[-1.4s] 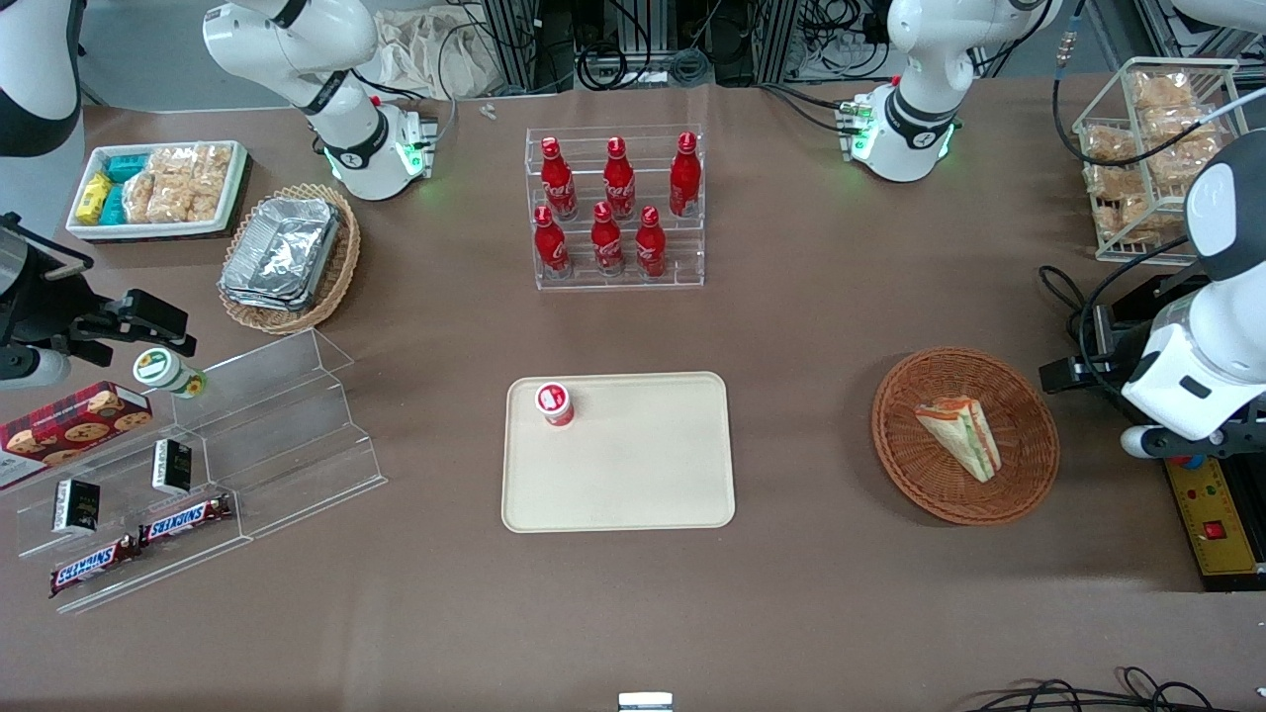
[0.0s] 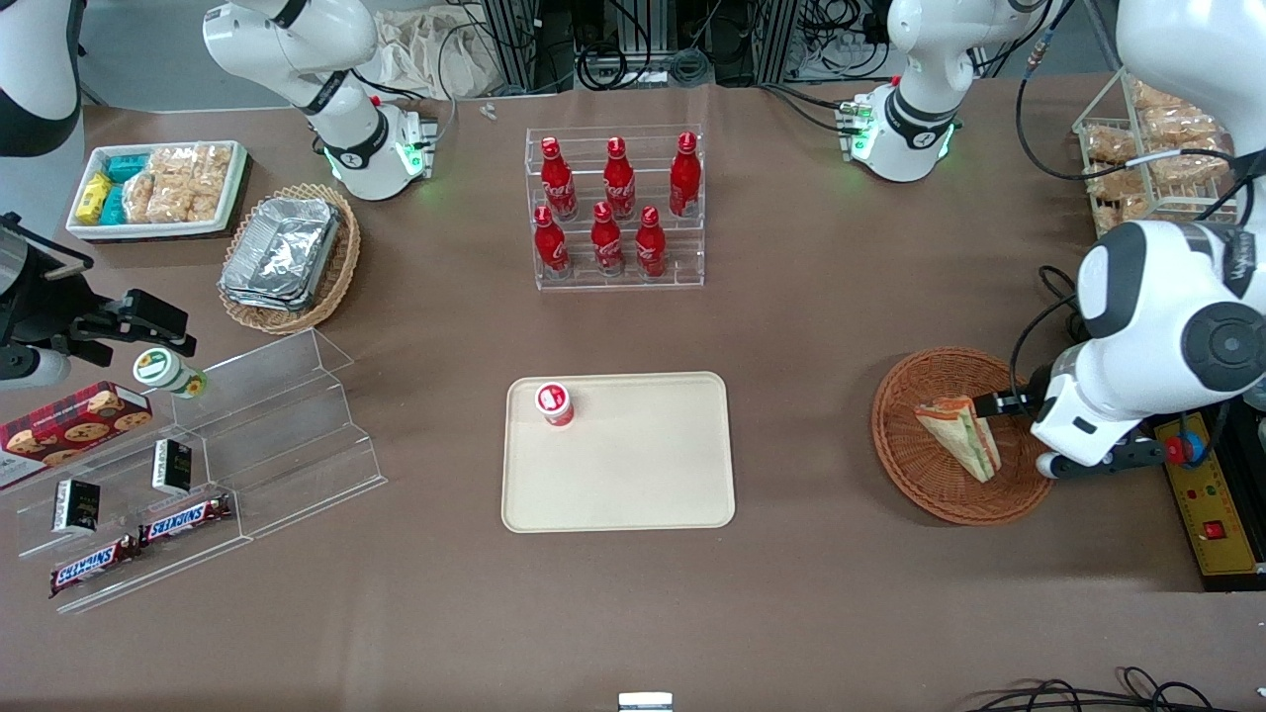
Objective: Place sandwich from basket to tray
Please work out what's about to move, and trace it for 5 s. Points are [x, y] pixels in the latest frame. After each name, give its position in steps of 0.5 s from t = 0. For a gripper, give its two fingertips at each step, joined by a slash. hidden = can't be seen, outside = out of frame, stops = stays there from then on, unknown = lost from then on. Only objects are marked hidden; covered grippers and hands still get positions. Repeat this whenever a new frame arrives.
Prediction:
triangular sandwich: [961, 433] [961, 433] [961, 433] [961, 433] [965, 432] [977, 402] [914, 386] [807, 410] [759, 420] [728, 424] [698, 427]
gripper: [984, 412]/[1045, 400] [962, 423]/[1016, 406] [955, 441]/[1002, 417] [949, 443]/[992, 419] [959, 438]/[977, 426] [984, 410]/[992, 405] [926, 385]/[936, 381] [788, 391]/[798, 391] [720, 411]/[729, 412] [700, 414]/[708, 415] [691, 413]/[718, 414]

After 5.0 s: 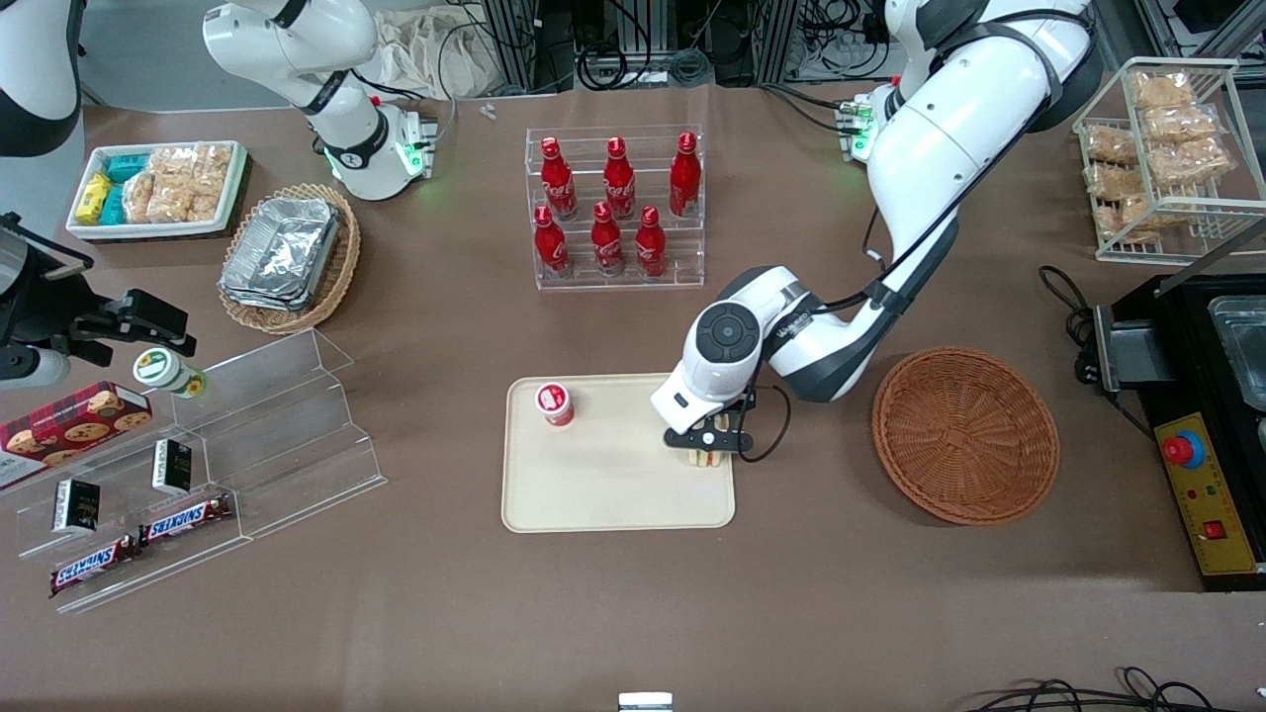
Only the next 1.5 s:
triangular sandwich: [698, 427] [694, 423] [682, 419] [661, 419]
gripper: [692, 413]/[717, 414] [706, 412]/[761, 408] [778, 387]/[839, 381] [850, 374]/[915, 371]

